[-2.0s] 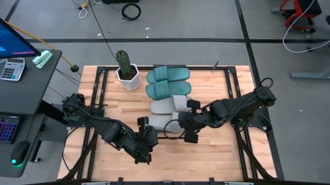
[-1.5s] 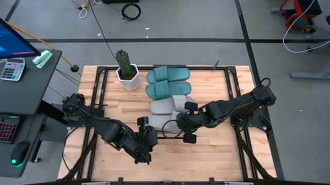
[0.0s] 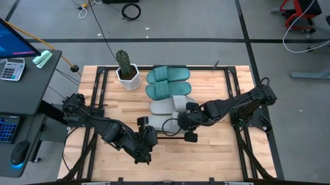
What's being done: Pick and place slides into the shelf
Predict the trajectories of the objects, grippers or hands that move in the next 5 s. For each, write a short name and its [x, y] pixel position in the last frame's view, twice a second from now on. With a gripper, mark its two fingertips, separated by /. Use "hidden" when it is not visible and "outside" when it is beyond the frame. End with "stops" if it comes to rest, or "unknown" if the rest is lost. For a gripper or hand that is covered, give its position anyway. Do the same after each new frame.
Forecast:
robot's left gripper: [157, 134]/[157, 142] [157, 134]/[157, 142] [157, 133]/[158, 140] [168, 135]/[169, 140] [171, 123]/[172, 125] [156, 107]/[156, 107] [142, 96]/[142, 97] [129, 93]/[129, 93] [130, 95]/[130, 95] [129, 91]/[129, 92] [124, 95]/[124, 95]
robot's right gripper: [185, 125]/[185, 124] [188, 124]/[188, 121] [194, 119]/[195, 115] [201, 118]/[202, 115] [202, 121]/[203, 118] [198, 121]/[198, 118] [188, 114]/[189, 112] [183, 113]/[184, 110] [181, 112]/[182, 110] stops

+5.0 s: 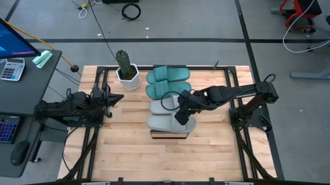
robot's left gripper: [124, 95]/[124, 95] [125, 99]/[125, 99] [127, 100]/[127, 100] [128, 103]/[128, 103] stops
robot's right gripper: [180, 111]/[182, 109] [180, 107]/[181, 105] [180, 107]/[181, 105] [181, 107]/[182, 105] [183, 109]/[183, 109] [205, 102]/[205, 102] [213, 105]/[213, 105] [207, 108]/[207, 108] [203, 105]/[203, 105] [204, 102]/[204, 102] [208, 102]/[208, 102]

